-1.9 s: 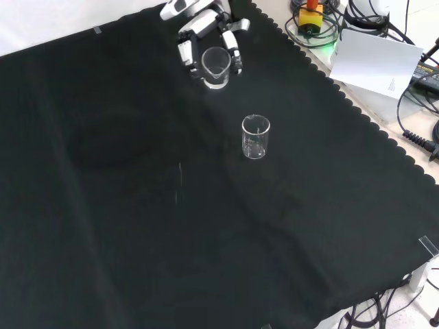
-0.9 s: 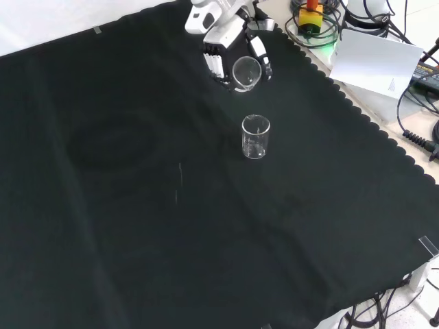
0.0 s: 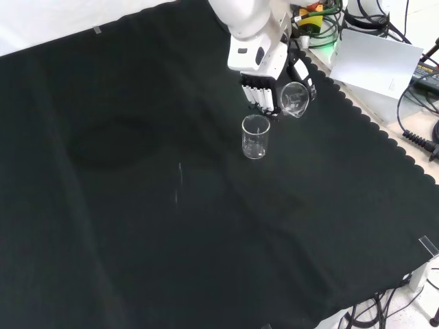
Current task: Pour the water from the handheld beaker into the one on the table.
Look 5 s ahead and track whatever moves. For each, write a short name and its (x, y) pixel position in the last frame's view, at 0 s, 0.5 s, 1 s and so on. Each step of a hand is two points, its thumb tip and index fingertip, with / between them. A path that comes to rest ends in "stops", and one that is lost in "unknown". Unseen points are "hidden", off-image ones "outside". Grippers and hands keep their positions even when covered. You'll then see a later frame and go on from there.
clear glass beaker: (293, 99) (264, 93) (246, 82) (247, 85) (248, 88) (250, 91) (251, 92) (252, 93) (253, 94) stops
white five-fingered robot hand: (313, 97)/(276, 114) (285, 93)/(245, 104) (268, 83)/(228, 92) (269, 86)/(230, 96) (271, 88)/(231, 99) (273, 91)/(233, 103) (274, 92)/(234, 104) (275, 94)/(235, 106) (276, 95)/(235, 107) stops

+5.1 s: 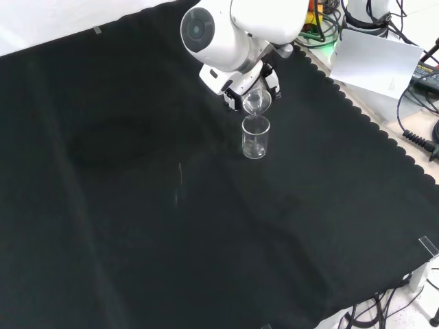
white five-fingered robot hand: (279, 97)/(237, 110) (280, 100)/(240, 112) stops

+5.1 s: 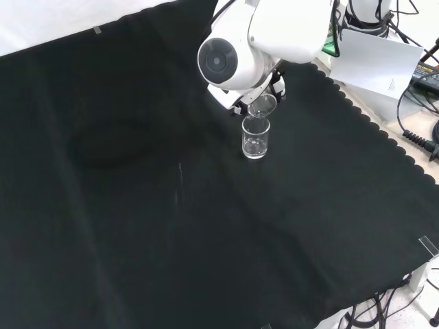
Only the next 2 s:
clear glass beaker: (261, 98) (260, 97) (256, 93) (253, 89) (250, 85)
white five-fingered robot hand: (283, 99)/(242, 113) (282, 98)/(242, 112) (278, 93)/(238, 106) (274, 89)/(235, 100) (270, 85)/(232, 95)

